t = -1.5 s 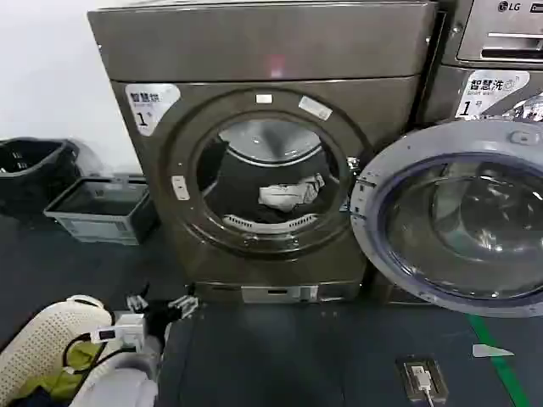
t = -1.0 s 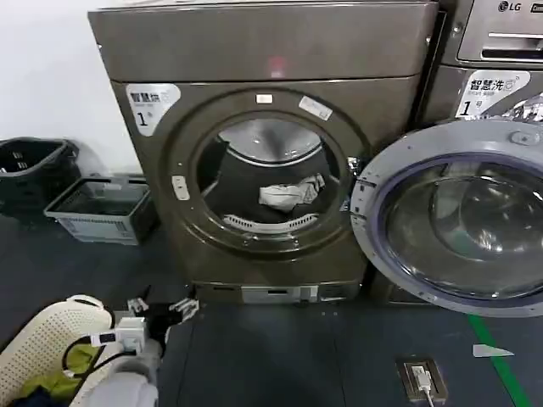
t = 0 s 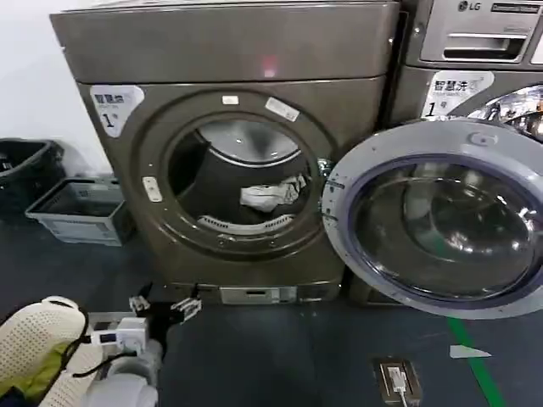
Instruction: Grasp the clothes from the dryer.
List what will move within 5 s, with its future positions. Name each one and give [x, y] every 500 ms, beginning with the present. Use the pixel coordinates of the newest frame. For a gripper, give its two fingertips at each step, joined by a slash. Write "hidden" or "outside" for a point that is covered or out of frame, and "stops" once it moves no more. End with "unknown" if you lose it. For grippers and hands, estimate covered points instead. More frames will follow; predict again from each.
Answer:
light grey cloth: [272, 194] [264, 195] [256, 196] [256, 200] [257, 206] [254, 214] [251, 222] [249, 232] [246, 243] [242, 255] [237, 264]
black two-finger gripper: [152, 282]/[197, 284] [153, 282]/[198, 284] [155, 282]/[199, 284] [156, 283]/[201, 284] [157, 283]/[202, 285] [159, 284]/[203, 286] [160, 284]/[204, 286] [161, 284]/[206, 286] stops

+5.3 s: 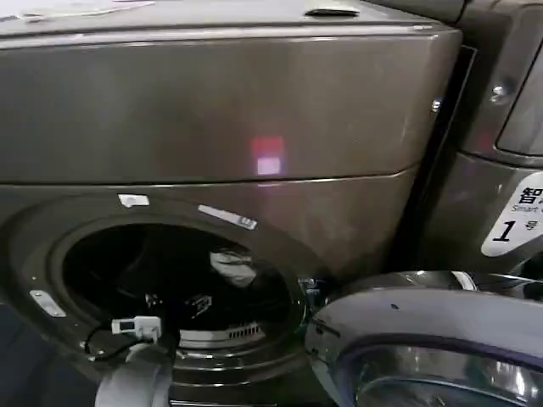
black two-finger gripper: [165, 278]/[209, 281] [177, 251]/[216, 256] [194, 234]/[226, 245] [204, 226]/[232, 238] [210, 241]/[237, 246] [213, 254]/[239, 253] [217, 266]/[239, 261] [225, 271]/[237, 268] [227, 261]/[234, 260] [220, 237]/[226, 237] [212, 214]/[218, 214]

